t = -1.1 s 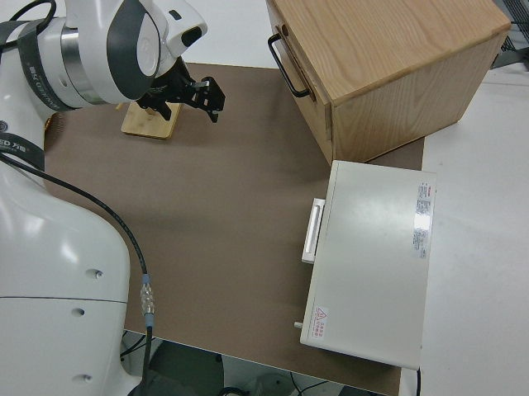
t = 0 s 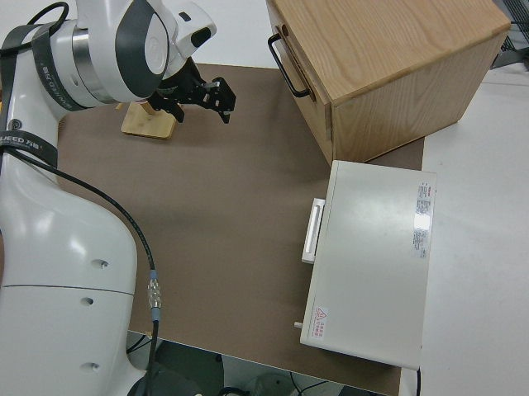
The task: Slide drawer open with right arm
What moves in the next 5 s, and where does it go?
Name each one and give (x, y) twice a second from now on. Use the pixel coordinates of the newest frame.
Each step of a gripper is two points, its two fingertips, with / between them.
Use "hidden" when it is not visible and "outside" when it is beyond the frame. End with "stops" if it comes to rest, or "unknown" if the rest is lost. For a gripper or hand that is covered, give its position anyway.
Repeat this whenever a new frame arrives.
wooden drawer with black handle: (353, 47) (353, 47) (353, 47) (353, 47) (353, 47) (353, 47) (353, 47) (353, 47) (353, 47) (347, 50) (330, 58)
black two-finger gripper: (226, 122)/(181, 121) (233, 107)/(193, 118) (228, 80)/(203, 107) (235, 67)/(223, 99) (248, 60)/(246, 93) (261, 56)/(265, 88) (272, 54)/(278, 84) (279, 54)/(284, 78) (286, 55)/(289, 73) (284, 58)/(287, 72) (265, 67)/(268, 78)

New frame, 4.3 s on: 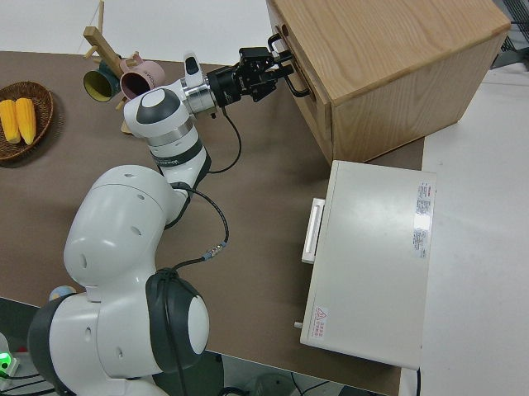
wooden drawer with black handle: (353, 47) (335, 55) (318, 63) (300, 71) (279, 81) (258, 92) (251, 96) stops
small green box: hidden hidden hidden (274, 97) (251, 108) (229, 119) (222, 123) stops
black two-finger gripper: (291, 55)/(293, 69) (272, 64)/(274, 76) (252, 73)/(255, 83) (232, 82)/(235, 90) (209, 92)/(212, 100) (186, 102)/(189, 110) (169, 104)/(176, 118) (155, 102)/(167, 125) (145, 104)/(159, 130) (137, 108)/(149, 133) (148, 101)/(155, 124)

